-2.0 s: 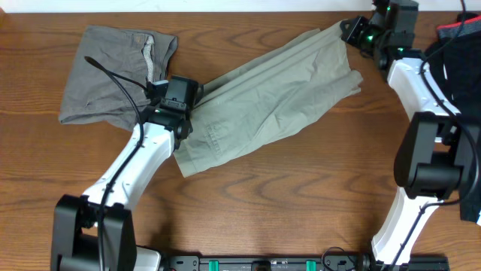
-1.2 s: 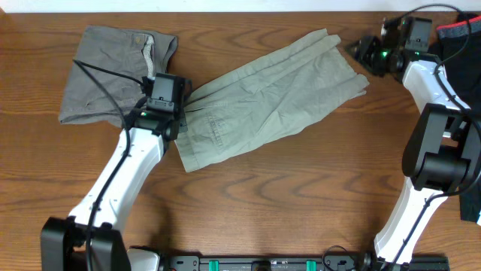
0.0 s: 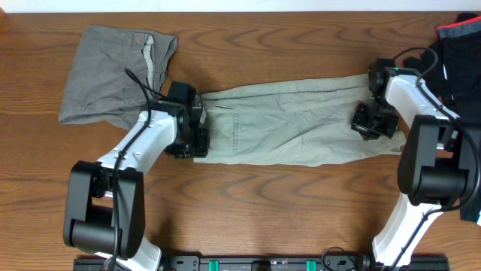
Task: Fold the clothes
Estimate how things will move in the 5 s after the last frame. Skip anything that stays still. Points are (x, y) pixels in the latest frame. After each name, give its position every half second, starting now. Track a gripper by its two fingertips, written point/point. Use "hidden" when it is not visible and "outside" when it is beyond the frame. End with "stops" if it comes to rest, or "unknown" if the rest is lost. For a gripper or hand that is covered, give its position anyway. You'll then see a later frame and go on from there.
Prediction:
light khaki shorts: (295, 122) (295, 122) (295, 122) (294, 121) (293, 120) (293, 119) (289, 120) (283, 120) (282, 121) (286, 123) (289, 123)
robot's left gripper: (196, 151)/(207, 151) (215, 111)/(216, 111) (223, 120)/(223, 120) (223, 120)/(226, 120) (223, 99)/(227, 99) (213, 106)/(215, 106) (201, 101)/(205, 100) (188, 108)/(201, 106) (196, 157)/(206, 156) (181, 164)/(186, 163) (176, 159)/(183, 157)
robot's right gripper: (366, 139)/(366, 139) (356, 111)/(356, 111) (324, 96)/(324, 96) (321, 73)/(321, 73) (356, 87)/(356, 87) (353, 105)/(353, 105) (375, 115)/(375, 115) (367, 116)/(367, 116) (346, 155)/(346, 155) (374, 171)/(374, 171) (375, 153)/(375, 153)

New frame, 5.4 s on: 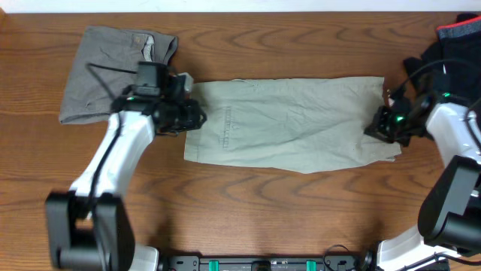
light khaki shorts: (289, 123) (289, 124) (288, 124) (295, 129) (310, 137) (317, 139) (317, 139) (319, 139) (319, 139) (319, 139) (308, 139)
robot's left gripper: (197, 118)/(207, 117) (206, 147)/(213, 145) (201, 147)/(209, 145) (201, 146)/(209, 144) (200, 146)/(208, 143) (198, 146)/(218, 137) (216, 136)/(230, 126) (228, 133)/(236, 125) (227, 139)/(235, 129) (240, 136)/(249, 127) (239, 139)/(240, 138)
robot's right gripper: (365, 133)/(365, 133) (407, 176)/(407, 176) (383, 142)/(383, 142) (375, 153)/(375, 153) (412, 178)/(412, 178) (401, 153)/(402, 153) (406, 130)/(407, 131) (358, 133)/(358, 133) (341, 145)/(341, 145) (341, 144)/(341, 144) (338, 142)/(338, 142)

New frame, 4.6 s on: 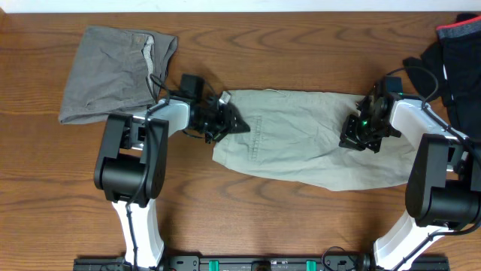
light khaki shorts: (319, 139) (306, 139) (257, 142) (215, 145) (233, 148) (253, 146) stops
robot's left gripper: (244, 135)/(250, 131) (232, 141)/(233, 141) (172, 135)/(173, 135) (145, 120)/(147, 120) (205, 126)/(206, 126) (252, 127)/(255, 128) (265, 135)/(280, 141) (237, 132)/(255, 139) (183, 119)/(204, 119) (182, 115)/(204, 114) (182, 114)/(204, 114)
robot's right gripper: (340, 144)/(340, 144) (334, 142)/(334, 142) (362, 116)/(362, 116) (371, 108)/(371, 108) (373, 110)/(373, 110) (373, 111)/(373, 111) (373, 112)/(373, 112) (351, 116)/(352, 116) (291, 145)/(301, 144) (282, 146)/(289, 144) (291, 143)/(291, 143)

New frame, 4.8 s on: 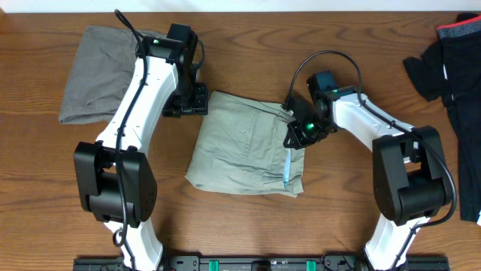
light khaki shorts: (248, 145) (264, 142) (286, 135) (288, 135) (292, 138) (293, 137) (298, 135) (298, 134) (297, 137) (294, 144) (292, 151)
robot's left gripper: (182, 115)/(204, 114) (183, 114)/(204, 113) (183, 112)/(204, 112) (213, 113)/(227, 114) (243, 146)/(255, 148) (235, 162)/(247, 162) (247, 166)/(256, 168) (250, 160)/(259, 162) (253, 153)/(256, 154) (236, 117)/(242, 117) (217, 115)/(223, 114)
robot's right gripper: (286, 145)/(286, 145) (298, 125)/(298, 125) (324, 122)/(330, 121) (310, 140)/(314, 140) (336, 182)/(338, 182) (331, 158)/(331, 158) (332, 119)/(333, 119) (338, 104)/(344, 104) (321, 109)/(321, 109) (328, 144)/(328, 144) (328, 124)/(328, 124)

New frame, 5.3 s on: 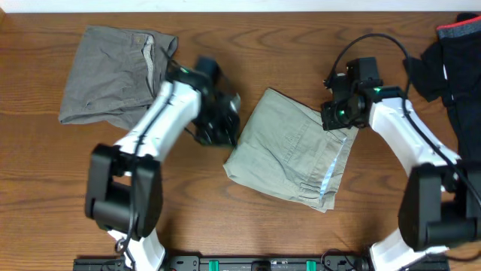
light khaki shorts: (292, 151) (292, 151) (292, 151) (292, 151) (291, 149) (282, 142) (276, 139) stops
robot's left gripper: (239, 152)/(239, 152) (231, 141)/(232, 141) (210, 131)/(216, 130) (232, 148)/(235, 148) (240, 181)/(241, 181) (208, 126)/(214, 127) (201, 138)/(218, 135) (199, 160)/(216, 153) (197, 162)/(218, 140) (227, 168)/(241, 142) (243, 157)/(258, 136)
robot's right gripper: (324, 120)/(324, 120) (321, 141)/(321, 141) (310, 134)/(310, 134) (328, 115)/(328, 115) (342, 117)/(342, 117) (341, 118)/(341, 118) (331, 119)/(336, 119) (313, 125)/(319, 124) (304, 124)/(312, 123) (308, 126)/(315, 126) (308, 133)/(314, 133)

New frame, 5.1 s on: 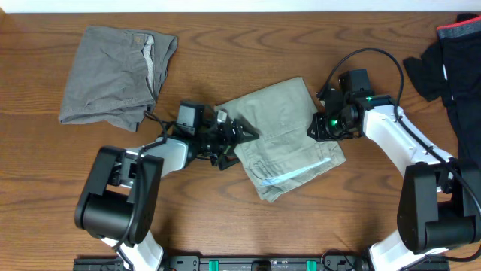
light khaki shorts: (280, 137) (285, 129) (287, 129) (287, 129) (288, 128) (292, 125) (283, 131) (184, 51) (84, 34) (94, 14) (111, 42)
robot's left gripper: (246, 157)/(260, 139) (249, 143)/(260, 135) (248, 144)/(267, 134) (245, 149)/(264, 137) (251, 138)/(273, 125) (264, 128)/(271, 123) (257, 126)/(258, 125) (173, 34)/(173, 34) (66, 15)/(67, 14) outside (95, 23)/(96, 22)
robot's right gripper: (308, 133)/(314, 133) (308, 132)/(314, 132) (311, 134)/(313, 134) (311, 143)/(311, 143) (311, 143)/(311, 143) (311, 144)/(311, 144) (314, 152)/(314, 152) (327, 104)/(327, 104) (324, 109)/(324, 109) (322, 112)/(322, 112) (321, 116)/(321, 116)

